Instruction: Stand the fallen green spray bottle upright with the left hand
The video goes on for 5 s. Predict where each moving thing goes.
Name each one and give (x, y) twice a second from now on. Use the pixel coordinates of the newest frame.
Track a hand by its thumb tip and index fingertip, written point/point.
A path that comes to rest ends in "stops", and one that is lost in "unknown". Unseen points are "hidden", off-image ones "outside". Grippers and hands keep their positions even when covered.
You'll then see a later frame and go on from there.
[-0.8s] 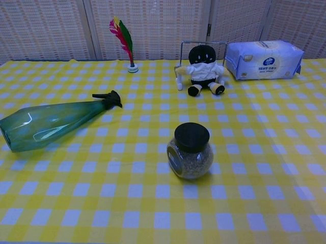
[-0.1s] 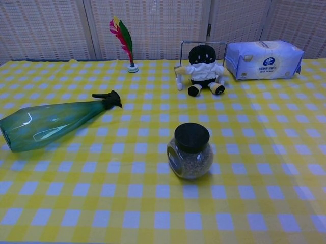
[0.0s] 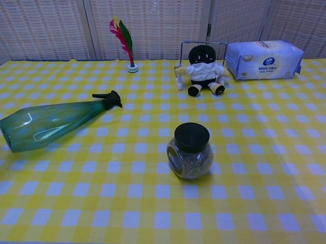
green spray bottle: (55, 121) (55, 121) (55, 121) (55, 121) (55, 121) (55, 121) (55, 121) (54, 120) (57, 120) (62, 100) (69, 62)
left robot hand: outside (30, 122)/(49, 73) (90, 111)/(100, 76) (125, 105)/(129, 82) (119, 107)/(121, 90) (104, 112)/(107, 94) (98, 115)/(101, 98) (97, 116)/(99, 101) (99, 116)/(101, 99) (86, 90)/(86, 74) (57, 38)/(50, 23)

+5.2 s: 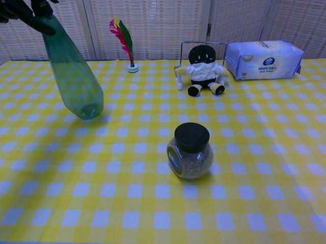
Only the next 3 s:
green spray bottle: (72, 63) (66, 78) (66, 80) stops
left robot hand: (55, 33)/(46, 18) (54, 46)/(45, 29) (53, 49)/(45, 31) (53, 49)/(45, 31) (43, 51)/(41, 32) (33, 53)/(38, 34) outside

